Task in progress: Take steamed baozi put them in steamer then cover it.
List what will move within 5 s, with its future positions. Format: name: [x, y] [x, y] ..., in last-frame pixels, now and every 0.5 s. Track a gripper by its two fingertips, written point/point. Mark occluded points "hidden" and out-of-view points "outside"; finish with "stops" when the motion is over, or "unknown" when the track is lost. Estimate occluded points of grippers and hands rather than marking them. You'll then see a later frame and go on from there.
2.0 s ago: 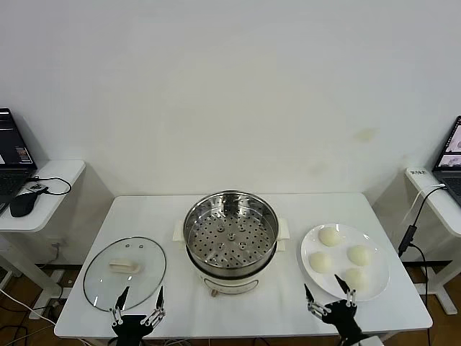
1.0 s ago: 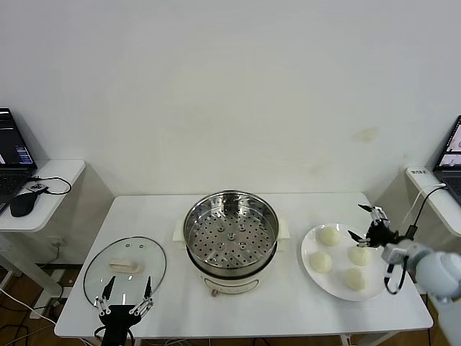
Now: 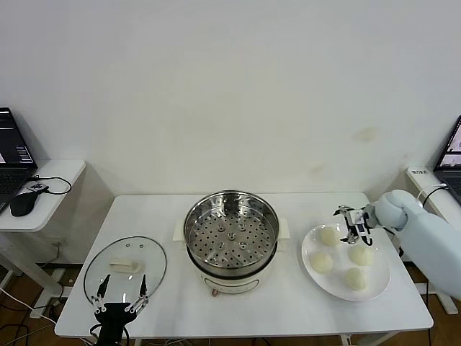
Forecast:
white baozi: [329, 236] [329, 236] [329, 236] [331, 232] [325, 210] [293, 188] [243, 194] [227, 206] [227, 211] stops
robot's left gripper: [111, 273]/[146, 274] [113, 272]/[148, 273] [113, 271]/[148, 272] [113, 271]/[148, 272] [113, 268]/[148, 268] [108, 267]/[143, 267] [105, 263]/[140, 263] [105, 262]/[140, 261] [107, 260]/[142, 259] [104, 258]/[139, 258] [100, 255]/[136, 255]
robot's right gripper: [337, 215]/[342, 239] [333, 222]/[338, 245] [332, 226]/[337, 244] [333, 224]/[337, 239] [332, 200]/[337, 217] [284, 165]/[290, 183] [235, 183]/[246, 199] [222, 201]/[236, 212] [221, 203]/[240, 214] [230, 187]/[251, 205] [294, 179]/[308, 204]

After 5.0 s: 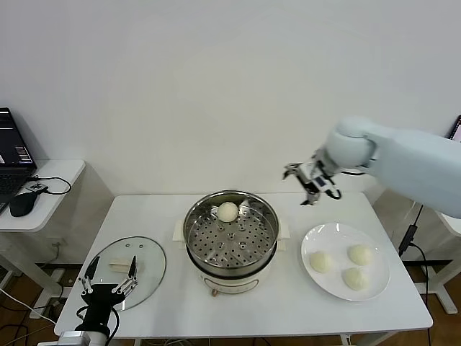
white baozi: [321, 262] [321, 262] [321, 262] [321, 262] [320, 261] [319, 252] [316, 214] [264, 188] [220, 211] [209, 224] [205, 230]
robot's left gripper: [100, 255]/[136, 255] [101, 256]/[137, 257] [101, 258]/[137, 258] [100, 259]/[136, 259] [101, 259]/[136, 259] [101, 258]/[137, 258] [103, 256]/[139, 257] [97, 252]/[134, 252] [93, 249]/[130, 249] stops
robot's right gripper: [294, 179]/[308, 204] [328, 212]/[337, 239] [331, 238]/[340, 264] [326, 246]/[333, 271] [321, 250]/[327, 271] [322, 248]/[327, 265] [314, 201]/[319, 220] [261, 179]/[264, 200] [222, 203]/[224, 223] [210, 218]/[211, 237] [210, 214]/[212, 241]

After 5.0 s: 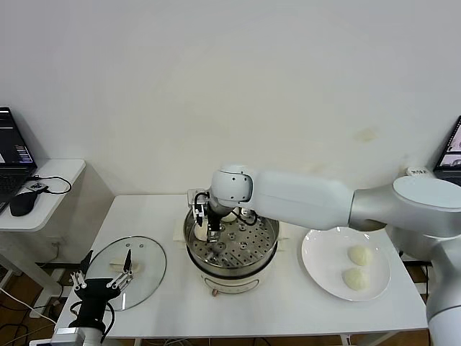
white baozi: [355, 279] [355, 279] [355, 279] [355, 279] [355, 279] [355, 279] [356, 278] [355, 273] [345, 244] [304, 198] [272, 215]
robot's left gripper: [93, 248]/[130, 248] [95, 246]/[133, 247] [100, 249]/[137, 250] [102, 255]/[139, 256] [102, 256]/[139, 257] [103, 256]/[140, 257] [103, 257]/[140, 258] [103, 256]/[140, 257] [103, 254]/[140, 255] [100, 253]/[138, 254] [95, 251]/[133, 252]
robot's right gripper: [209, 215]/[211, 241] [242, 192]/[249, 220] [313, 206]/[323, 233] [349, 242]/[358, 270] [359, 260]/[369, 288] [359, 266]/[367, 292] [357, 267]/[364, 289] [356, 265]/[361, 284] [349, 232]/[354, 251] [297, 180]/[302, 200] [245, 200]/[255, 218]

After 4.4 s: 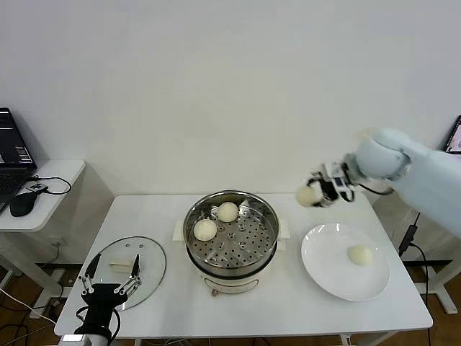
white baozi: [308, 195] [276, 213] [243, 230] [224, 243] [226, 247] stops
robot's left gripper: [101, 253]/[139, 254] [95, 251]/[133, 252] [94, 251]/[132, 252] [95, 252]/[132, 252] [96, 253]/[133, 253] [91, 251]/[129, 251] [93, 249]/[130, 250] [94, 250]/[131, 252] stops
robot's right gripper: [307, 184]/[311, 204] [249, 194]/[258, 213] [227, 225]/[242, 240] [219, 236]/[237, 247] [219, 238]/[243, 250] [228, 213]/[251, 232] [294, 189]/[305, 215] [340, 212]/[347, 238] [358, 231]/[363, 256] [362, 238]/[366, 263] [361, 242]/[365, 264]

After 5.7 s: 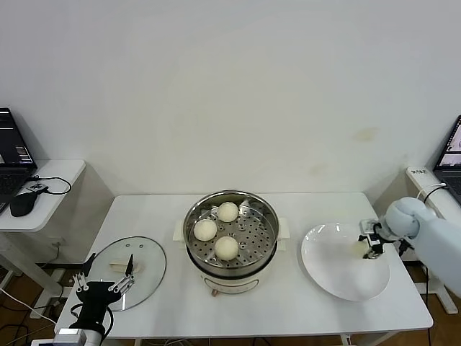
white baozi: [361, 248] [346, 214] [288, 192] [252, 206] [248, 222] stops
robot's left gripper: [95, 251]/[133, 253] [97, 249]/[135, 251] [97, 249]/[135, 251] [94, 248]/[132, 249] [95, 247]/[133, 249] [94, 247]/[132, 248] [95, 247]/[132, 248] [99, 247]/[135, 249] [86, 248]/[118, 259] [100, 254]/[113, 271] [110, 251]/[115, 268]
robot's right gripper: [363, 241]/[366, 257] [348, 209]/[351, 226] [289, 180]/[291, 198] [255, 197]/[256, 215] [250, 214]/[251, 231] [249, 208]/[250, 233] [253, 190]/[249, 217] [274, 180]/[256, 202] [360, 202]/[330, 210] [416, 238]/[380, 238] [425, 256]/[389, 255]

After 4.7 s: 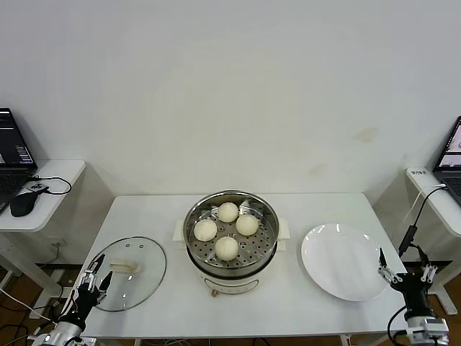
glass lid with cream handle: [125, 274] [125, 274] [125, 274] [125, 272] [118, 268] [117, 256] [128, 240] [154, 228] [177, 225] [203, 223] [224, 227]
robot's left gripper: [105, 254]/[113, 271] [113, 248]/[118, 265] [118, 240]/[122, 256] [121, 243]/[123, 251] [118, 243]/[118, 245] [101, 237]/[102, 239] [116, 211]/[118, 213] [146, 196]/[147, 198] [167, 195]/[167, 197] [199, 193]/[199, 195] [223, 199]/[223, 201]
robot's right gripper: [422, 247]/[386, 247] [426, 259]/[390, 257] [427, 263]/[390, 262] [420, 265]/[384, 264] [415, 263]/[379, 263] [404, 258]/[370, 260] [383, 256]/[350, 260] [366, 254]/[335, 259] [349, 255]/[320, 260] [341, 257]/[313, 264] [340, 260]/[312, 266]

